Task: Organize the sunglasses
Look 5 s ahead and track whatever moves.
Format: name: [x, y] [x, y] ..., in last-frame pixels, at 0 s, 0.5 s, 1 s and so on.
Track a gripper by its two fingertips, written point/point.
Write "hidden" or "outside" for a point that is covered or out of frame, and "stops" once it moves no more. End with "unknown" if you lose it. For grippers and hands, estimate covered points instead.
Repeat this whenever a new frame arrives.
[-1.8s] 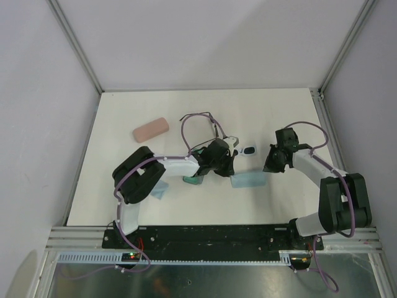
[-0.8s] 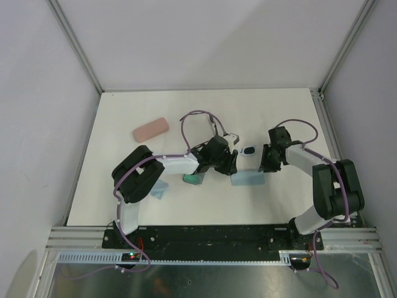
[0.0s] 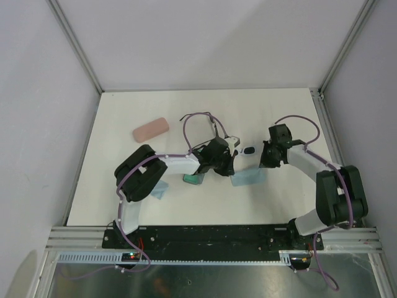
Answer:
large light blue cleaning cloth: [247, 177] [235, 165] [222, 155] [208, 158] [195, 160] [190, 161] [196, 163] [202, 165] [205, 164] stops
grey-blue glasses case with green lining: [197, 165] [197, 165] [197, 165] [197, 165] [197, 165] [197, 165] [198, 165] [207, 167] stops
robot's left gripper: [234, 173]/[234, 173] [233, 156]/[233, 156] [205, 154]/[205, 154] [184, 155]/[184, 155] [179, 163]/[179, 163] [180, 168]/[180, 168] [190, 173]/[190, 173] [196, 174]/[196, 174] [199, 172]/[199, 172] stops
robot's right gripper: [260, 165]/[260, 165] [254, 154]/[254, 154] [230, 139]/[230, 139] [203, 137]/[203, 137] [192, 143]/[192, 143] [194, 145]/[194, 145] [200, 148]/[200, 148] [205, 149]/[205, 149] [207, 146]/[207, 146] [212, 148]/[212, 148] [208, 146]/[208, 146]

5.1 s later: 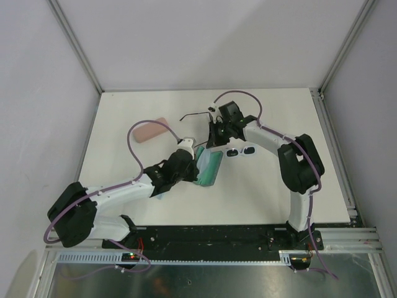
large light blue cleaning cloth: [203, 163] [203, 164] [203, 164] [202, 164] [204, 164] [211, 166] hidden hidden [213, 172] stops
robot's left gripper: [198, 171]/[198, 171] [197, 171]/[197, 171] [197, 172]/[197, 172] [196, 171]/[196, 171] [199, 173]/[199, 173] [207, 177]/[207, 177] [215, 181]/[215, 181] [219, 183]/[219, 183] [219, 178]/[225, 181] [195, 151]/[204, 152] [188, 156]/[200, 156]
robot's right gripper: [207, 147]/[207, 147] [206, 149]/[206, 149] [204, 148]/[204, 148] [202, 147]/[202, 147] [205, 148]/[205, 148] [212, 153]/[212, 153] [219, 155]/[219, 155] [223, 156]/[224, 156] [226, 152]/[228, 152] [225, 154]/[229, 154] [217, 165]/[217, 165]

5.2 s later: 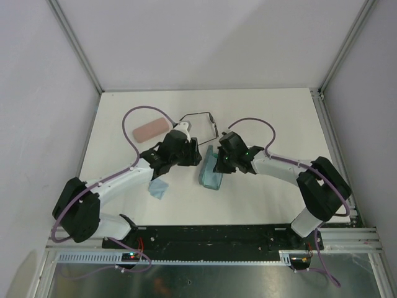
white-framed sunglasses: hidden hidden [240, 151] [240, 151] [240, 151] [249, 151] [254, 150] [256, 150] [257, 149] [259, 147] [261, 147]
robot's left gripper: [189, 157]/[200, 157] [183, 153]/[195, 152] [173, 152]/[187, 151] [169, 152]/[183, 151] [168, 154]/[183, 153] [169, 154]/[183, 153] [170, 156]/[185, 155] stops
robot's right gripper: [215, 170]/[215, 170] [217, 176]/[218, 176] [232, 149]/[242, 153] [249, 142]/[256, 155] [250, 145]/[254, 157] [258, 145]/[258, 147] [269, 141]/[273, 145] [259, 144]/[267, 155] [262, 145]/[262, 145] [263, 149]/[263, 149] [262, 144]/[268, 149]

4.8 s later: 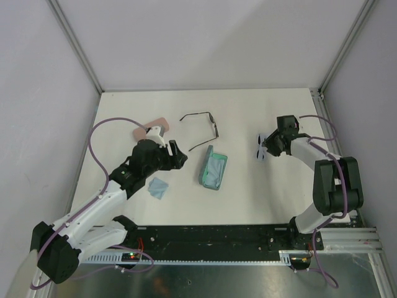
white-framed sunglasses: [261, 147] [262, 147] [262, 147] [261, 147] [255, 149] [242, 152] [227, 158] [218, 167] [216, 171] stops
robot's left gripper: [171, 156]/[186, 156] [172, 157]/[186, 156] [172, 157]/[186, 156] [173, 158]/[187, 158] [175, 160]/[189, 160] [182, 157]/[195, 156] [187, 156]/[199, 155] [192, 156]/[200, 156] [194, 159]/[202, 159] stops
robot's right gripper: [264, 145]/[268, 149] [256, 137]/[263, 140] [261, 140]/[267, 140] [260, 144]/[266, 144] [259, 145]/[261, 145] [245, 147]/[247, 147] [231, 153]/[233, 154] [219, 164]/[221, 165] [217, 166]/[220, 167] [214, 161]/[221, 164] [219, 166]/[219, 166]

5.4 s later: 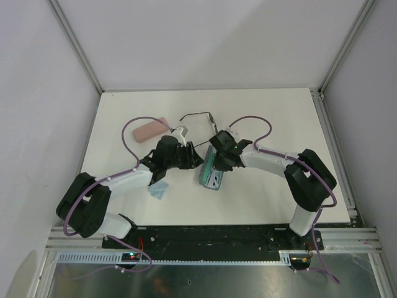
robot's left gripper: [197, 161]/[203, 161] [200, 163]/[205, 163] [201, 163]/[205, 163] [203, 163]/[207, 163] [209, 164]/[211, 164] [209, 165]/[214, 166] [209, 161]/[211, 161] [210, 162]/[211, 162] [214, 162]/[214, 162] [218, 180]/[218, 180] [196, 158]/[197, 158]
robot's right gripper: [216, 168]/[216, 168] [214, 172]/[214, 172] [210, 184]/[210, 184] [213, 179]/[213, 179] [214, 173]/[214, 173] [235, 167]/[235, 167] [233, 178]/[233, 178] [228, 179]/[228, 179] [228, 179]/[228, 179] [230, 178]/[230, 178] [218, 180]/[218, 180]

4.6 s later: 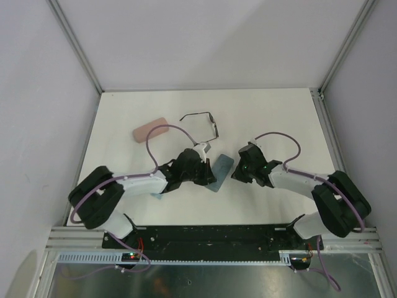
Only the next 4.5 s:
grey-blue glasses case with green lining: [219, 173] [219, 173] [220, 172] hidden [240, 146] stops
pink glasses case: [151, 130] [151, 130] [151, 130] [151, 130] hidden [152, 130] [162, 131] [176, 131] [200, 144] [207, 157]
robot's left gripper: [215, 179]/[216, 179] [182, 156]/[185, 156] [170, 159]/[175, 158] [166, 164]/[172, 163] [160, 135]/[180, 133] [145, 127]/[163, 134] [147, 124]/[162, 130] [157, 129]/[168, 131] [200, 141]/[209, 141] [209, 158]/[214, 155]
robot's right gripper: [232, 176]/[232, 176] [206, 187]/[206, 187] [202, 193]/[202, 193] [235, 161]/[235, 161] [235, 157]/[250, 158] [232, 167]/[248, 166] [231, 170]/[247, 169] [230, 172]/[246, 170] [229, 171]/[246, 169] [209, 173]/[222, 168]

